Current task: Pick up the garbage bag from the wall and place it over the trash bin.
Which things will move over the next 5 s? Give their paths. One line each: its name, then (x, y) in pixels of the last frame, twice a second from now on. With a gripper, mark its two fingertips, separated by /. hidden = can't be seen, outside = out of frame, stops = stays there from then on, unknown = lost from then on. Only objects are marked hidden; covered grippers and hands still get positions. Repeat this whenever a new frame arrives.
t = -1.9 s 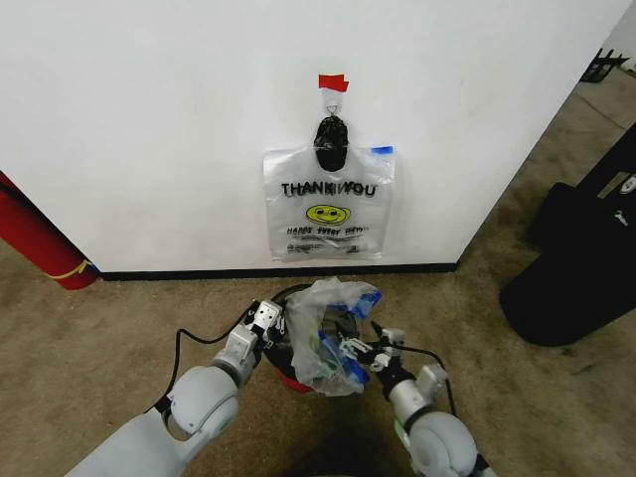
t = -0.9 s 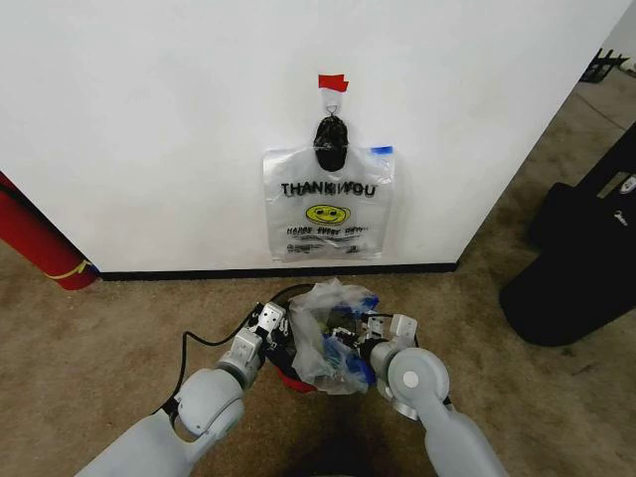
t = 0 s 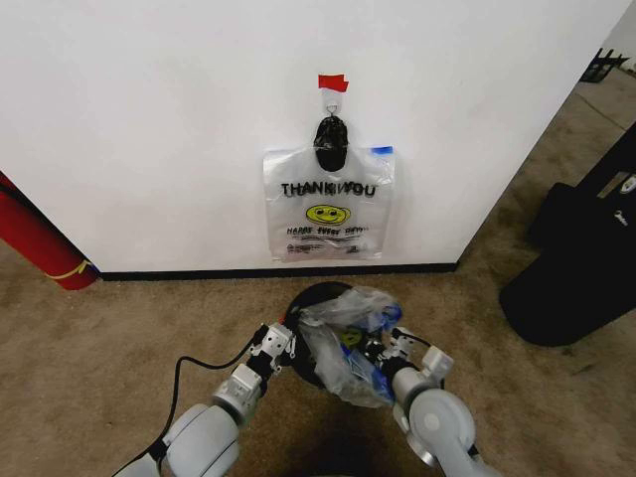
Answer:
clear plastic bag with blue handles: (352, 344) (362, 328) (370, 318) (364, 318) (358, 318) (353, 319) (349, 322) (345, 331) (341, 335) (346, 319) (356, 316)
red and black trash bin: (333, 335) (367, 326) (382, 321) (374, 313) (367, 305) (361, 298) (357, 300) (355, 306) (353, 314) (360, 312) (365, 313)
robot's left gripper: (296, 313)/(296, 313) (287, 304)/(287, 304) (284, 297)/(293, 303) (321, 291)/(338, 324) (329, 304)/(338, 337) (333, 300)/(340, 322) (337, 319)/(339, 323) (312, 292)/(313, 292) (297, 292)/(297, 292) (284, 291)/(288, 292) (293, 283)/(321, 300)
robot's right gripper: (368, 332)/(368, 332) (405, 325)/(405, 324) (419, 313)/(419, 313) (416, 291)/(416, 291) (410, 286)/(410, 286) (404, 291)/(404, 291) (400, 294)/(400, 294) (398, 291)/(398, 291) (402, 298)/(402, 298) (399, 299)/(399, 299) (407, 306)/(407, 306)

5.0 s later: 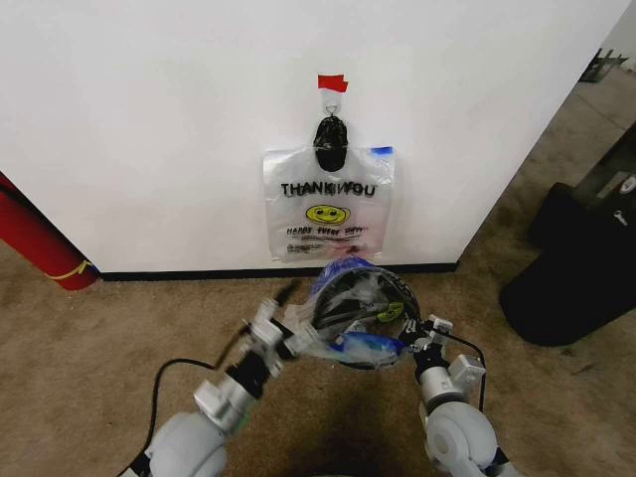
clear plastic bag with blue handles: (356, 316) (345, 315) (344, 316) (346, 317) (349, 317) (352, 318) (355, 320) (353, 322) (350, 323) (348, 324) (341, 323)
red and black trash bin: (365, 313) (359, 303) (356, 300) (358, 306) (360, 311) (363, 317) (368, 311) (361, 314) (358, 315) (356, 314) (349, 318)
robot's left gripper: (293, 283)/(321, 300) (326, 335)/(355, 368) (337, 354)/(349, 367) (354, 384)/(354, 384) (324, 382)/(324, 382) (307, 374)/(307, 374) (315, 386)/(315, 411) (294, 290)/(317, 329) (300, 281)/(318, 294) (307, 284)/(310, 285) (293, 275)/(293, 275)
robot's right gripper: (407, 306)/(407, 306) (404, 294)/(403, 294) (403, 289)/(402, 289) (408, 288)/(408, 288) (405, 313)/(405, 312) (404, 312)/(404, 312) (409, 304)/(409, 304) (404, 301)/(404, 301) (399, 298)/(399, 298) (398, 297)/(398, 297) (394, 299)/(394, 299)

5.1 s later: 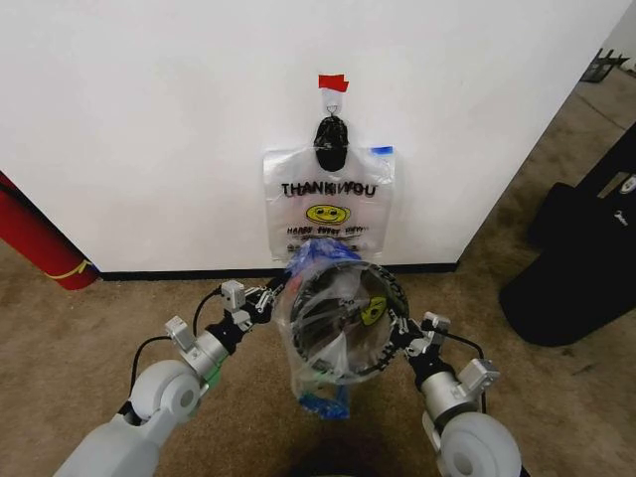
clear plastic bag with blue handles: (339, 323) (326, 325) (333, 319) (334, 314) (330, 313) (321, 311) (317, 316) (323, 318) (325, 321) (313, 324) (318, 328)
red and black trash bin: (347, 319) (334, 322) (339, 314) (338, 309) (331, 310) (323, 312) (324, 316) (329, 318) (330, 321) (319, 324) (323, 329)
robot's left gripper: (288, 274)/(288, 274) (274, 264)/(274, 264) (239, 245)/(258, 248) (331, 289)/(348, 294) (334, 306)/(334, 306) (328, 310)/(328, 310) (336, 299)/(336, 299) (337, 288)/(337, 288) (348, 292)/(348, 292) (347, 295)/(347, 295) (344, 307)/(344, 307)
robot's right gripper: (391, 300)/(391, 300) (370, 311)/(370, 311) (380, 308)/(380, 308) (377, 306)/(377, 306) (373, 303)/(373, 303) (367, 303)/(367, 303) (367, 306)/(366, 306) (371, 308)/(371, 308) (378, 304)/(378, 304) (362, 315)/(361, 315) (363, 316)/(363, 316)

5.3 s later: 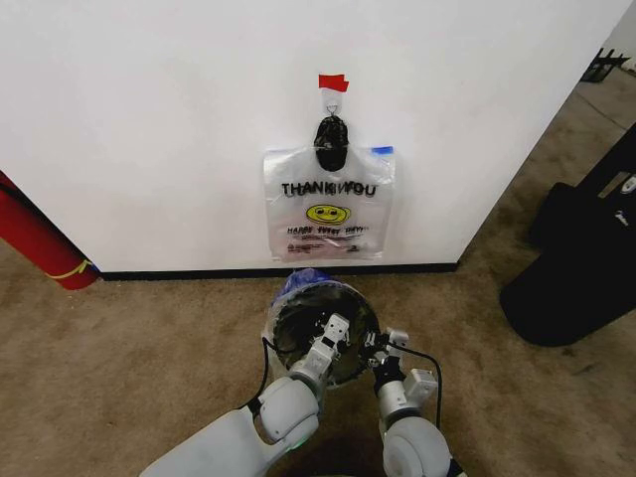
clear plastic bag with blue handles: (321, 331) (324, 319) (317, 323) (311, 327) (305, 321) (310, 315) (320, 307) (332, 315) (339, 310) (345, 307) (348, 310)
red and black trash bin: (326, 332) (330, 313) (323, 311) (317, 313) (312, 315) (315, 310) (324, 302) (336, 310) (345, 307) (352, 306) (354, 308)
robot's left gripper: (346, 313)/(346, 313) (344, 318)/(345, 318) (327, 311)/(328, 311) (322, 299)/(322, 299) (346, 296)/(346, 296) (350, 286)/(350, 286) (337, 294)/(338, 295) (309, 303)/(331, 322) (259, 328)/(292, 356) (245, 320)/(278, 341) (257, 308)/(289, 330)
robot's right gripper: (368, 317)/(368, 317) (371, 305)/(371, 305) (366, 300)/(366, 300) (358, 304)/(358, 304) (353, 307)/(352, 307) (353, 305)/(353, 305) (360, 299)/(360, 299) (370, 312)/(370, 311) (384, 306)/(384, 306) (388, 311)/(388, 311) (384, 319)/(384, 319)

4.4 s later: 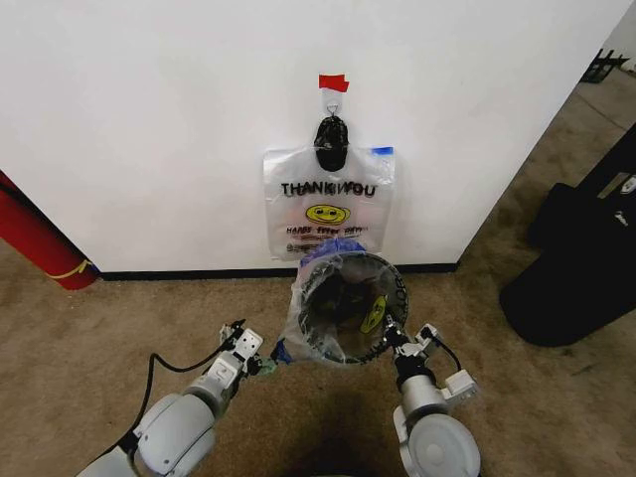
clear plastic bag with blue handles: (345, 306) (348, 309) (349, 315) (346, 331) (340, 344) (333, 346) (334, 342) (333, 341) (333, 342) (340, 323) (358, 309)
red and black trash bin: (352, 305) (353, 307) (354, 312) (349, 328) (342, 337) (335, 339) (335, 335) (335, 333) (334, 333) (343, 320) (362, 308)
robot's left gripper: (245, 322)/(277, 344) (252, 309)/(285, 329) (264, 310)/(288, 344) (248, 262)/(279, 285) (280, 277)/(307, 306) (269, 267)/(296, 292) (268, 254)/(296, 280) (277, 270)/(300, 302) (267, 263)/(291, 292) (256, 250)/(286, 273) (229, 279)/(261, 300)
robot's right gripper: (388, 309)/(388, 309) (383, 321)/(383, 321) (390, 316)/(390, 316) (386, 316)/(385, 316) (381, 316)/(380, 316) (373, 316)/(373, 316) (374, 314)/(374, 314) (376, 312)/(376, 312) (371, 313)/(371, 313) (370, 314)/(370, 314) (400, 312)/(400, 312)

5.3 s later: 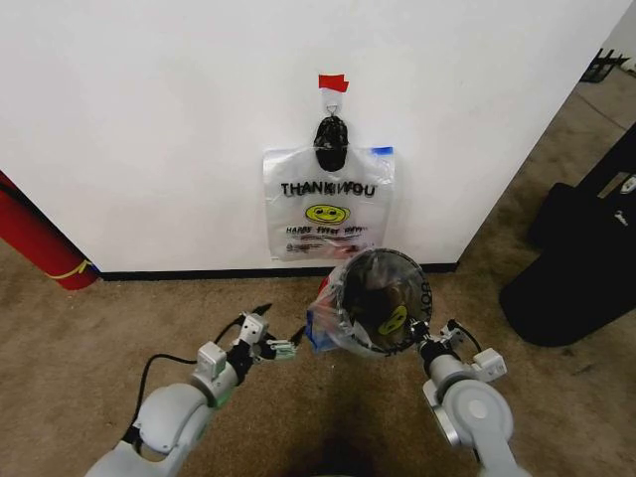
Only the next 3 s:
clear plastic bag with blue handles: (374, 303) (371, 302) (363, 310) (356, 316) (348, 326) (336, 324) (329, 322)
red and black trash bin: (378, 301) (372, 299) (363, 307) (358, 312) (354, 322) (340, 321) (333, 320)
robot's left gripper: (265, 303)/(296, 325) (279, 311)/(311, 327) (281, 309)/(309, 332) (272, 313)/(291, 349) (265, 310)/(280, 348) (269, 313)/(285, 351) (261, 299)/(280, 336)
robot's right gripper: (410, 316)/(410, 316) (406, 317)/(406, 317) (395, 330)/(395, 330) (391, 338)/(391, 338) (382, 345)/(382, 345) (383, 330)/(372, 320) (391, 326)/(364, 306)

